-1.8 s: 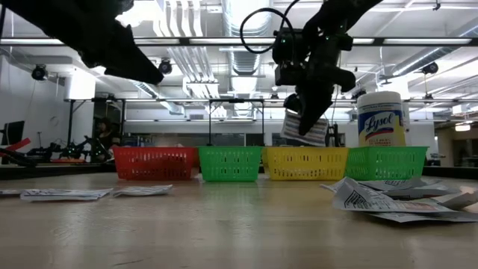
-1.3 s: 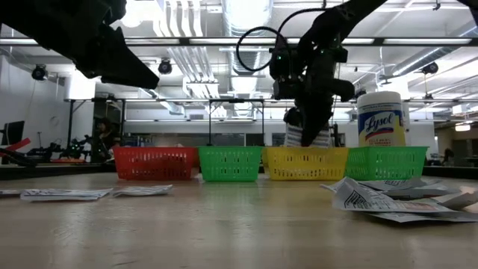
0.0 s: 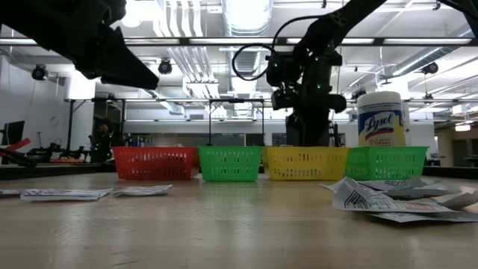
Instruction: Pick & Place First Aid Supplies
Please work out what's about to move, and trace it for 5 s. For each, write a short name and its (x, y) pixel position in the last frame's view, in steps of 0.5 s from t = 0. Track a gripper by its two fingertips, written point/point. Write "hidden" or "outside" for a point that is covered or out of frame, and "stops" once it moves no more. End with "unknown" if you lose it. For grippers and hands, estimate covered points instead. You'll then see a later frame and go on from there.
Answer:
robot's left gripper: (156, 84)/(158, 80) (154, 89)/(154, 84) (113, 134)/(114, 128) (58, 163)/(64, 156) (1, 165)/(11, 158) outside outside outside outside outside outside
robot's right gripper: (306, 155)/(303, 156) (303, 116)/(300, 122) (316, 100)/(311, 108) (329, 71)/(323, 78) (355, 57)/(348, 65) stops

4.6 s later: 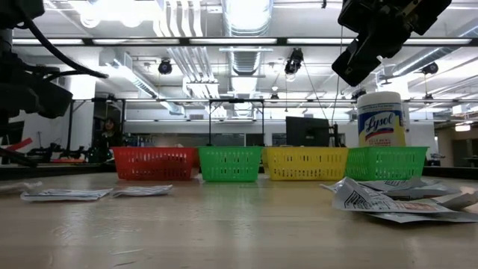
striped white first-aid packet: (11, 188) (9, 192) (9, 192) (9, 192) (9, 192) (11, 192) (19, 192) (30, 182) (70, 133) (148, 79) (188, 56)
robot's left gripper: outside outside outside outside outside outside outside outside (59, 110)/(59, 110) (138, 58)/(138, 58) (176, 56)/(176, 56)
robot's right gripper: (357, 57)/(351, 65) (356, 58)/(351, 64) (357, 57)/(351, 65) (357, 58)/(351, 64) (357, 58)/(351, 64) (357, 58)/(351, 64) (357, 58)/(351, 64) (357, 57)/(351, 65) (356, 58)/(351, 64) (328, 32)/(323, 39) (309, 24)/(303, 34)

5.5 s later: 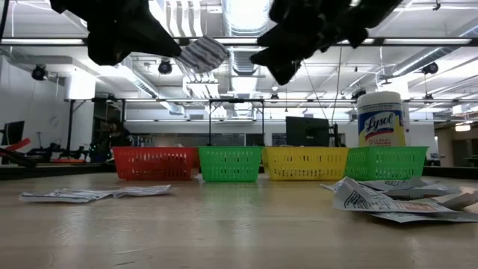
striped white first-aid packet: (202, 55) (198, 61) (196, 66) (196, 66) (196, 66) (193, 70) (190, 73) stops
robot's left gripper: (180, 52)/(180, 52) (174, 63)/(174, 63) (173, 64)/(173, 64) (175, 62)/(175, 62) (171, 67)/(171, 67) (169, 70)/(169, 70) (172, 66)/(172, 66) (171, 67)/(171, 67) (171, 68)/(171, 68) (172, 67)/(172, 67) (173, 64)/(173, 64)
robot's right gripper: (259, 43)/(253, 58) (228, 45)/(223, 63) (215, 59)/(214, 74) (211, 64)/(212, 76) (209, 68)/(209, 79) (211, 64)/(211, 76) (209, 64)/(209, 78) (210, 57)/(209, 73) (213, 59)/(212, 75) (211, 59)/(211, 75) (202, 74)/(202, 88)

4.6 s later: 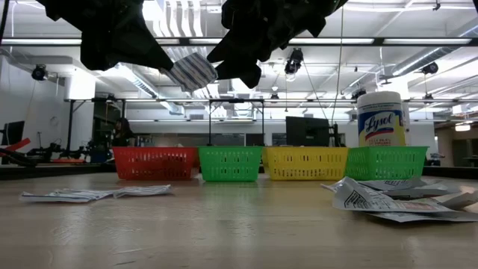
striped white first-aid packet: (190, 72) (189, 75) (190, 72) (192, 76) (194, 81) (236, 104) (265, 107) (286, 124) (303, 141) (308, 146) (310, 150)
robot's left gripper: (172, 65)/(172, 65) (173, 64)/(173, 64) (173, 65)/(173, 65) (173, 65)/(173, 65) (168, 61)/(173, 54) (145, 74)/(150, 68) (127, 104)/(132, 99) (126, 110)/(130, 105) (126, 110)/(130, 105) (127, 109)/(131, 104) (128, 107)/(133, 102)
robot's right gripper: (210, 60)/(210, 76) (200, 72)/(200, 87) (199, 66)/(198, 72) (200, 69)/(200, 69) (203, 75)/(203, 75) (240, 98)/(240, 98) (269, 96)/(269, 96) (296, 125)/(296, 125) (305, 139)/(305, 139) (309, 143)/(309, 143) (308, 142)/(308, 142)

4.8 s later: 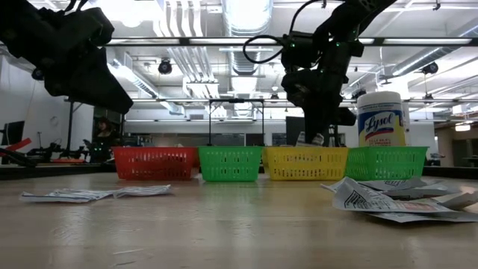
striped white first-aid packet: (309, 148) (310, 154) (309, 161) stops
striped white first-aid packet: (66, 196) (66, 196) (66, 196) (66, 196) (66, 196) (66, 196) (66, 196) (66, 196) (70, 188) (75, 178) (75, 157)
robot's left gripper: (128, 108)/(132, 103) (128, 107)/(133, 102) (129, 106)/(134, 101) (124, 110)/(127, 102) (111, 106)/(109, 90) (112, 118)/(113, 105) (87, 144)/(84, 140) (85, 169)/(77, 171) (80, 190)/(71, 195) (70, 206)/(66, 208) (65, 198)/(65, 198)
robot's right gripper: (308, 142)/(308, 142) (305, 140)/(309, 143) (310, 125)/(315, 130) (324, 91)/(324, 98) (328, 66)/(324, 75) (342, 61)/(336, 70) (353, 47)/(346, 57) (355, 52)/(348, 61) stops

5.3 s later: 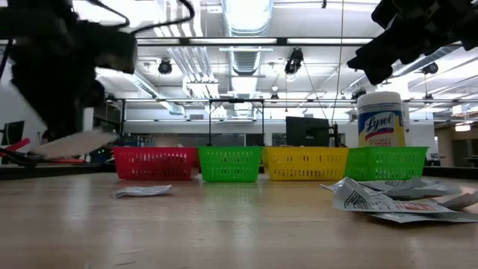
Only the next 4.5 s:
striped white first-aid packet: (75, 144) (186, 82) (233, 80) (257, 88) (257, 88) (260, 91) (269, 103) (283, 115) (296, 126) (299, 136)
robot's left gripper: (76, 149)/(76, 149) (188, 79)/(188, 79) (237, 85)/(237, 85) (243, 87)/(243, 87) (242, 84)/(242, 84) (241, 84)/(241, 84) (240, 81)/(241, 82) (204, 82)/(209, 88) (167, 93)/(172, 100) (156, 81)/(160, 87)
robot's right gripper: (356, 55)/(348, 64) (333, 49)/(327, 60) (307, 53)/(302, 67) (274, 64)/(272, 81) (252, 81)/(254, 97) (252, 90)/(253, 95) (252, 93)/(252, 93) (276, 118)/(276, 118) (292, 124)/(292, 124) (295, 141)/(295, 141)

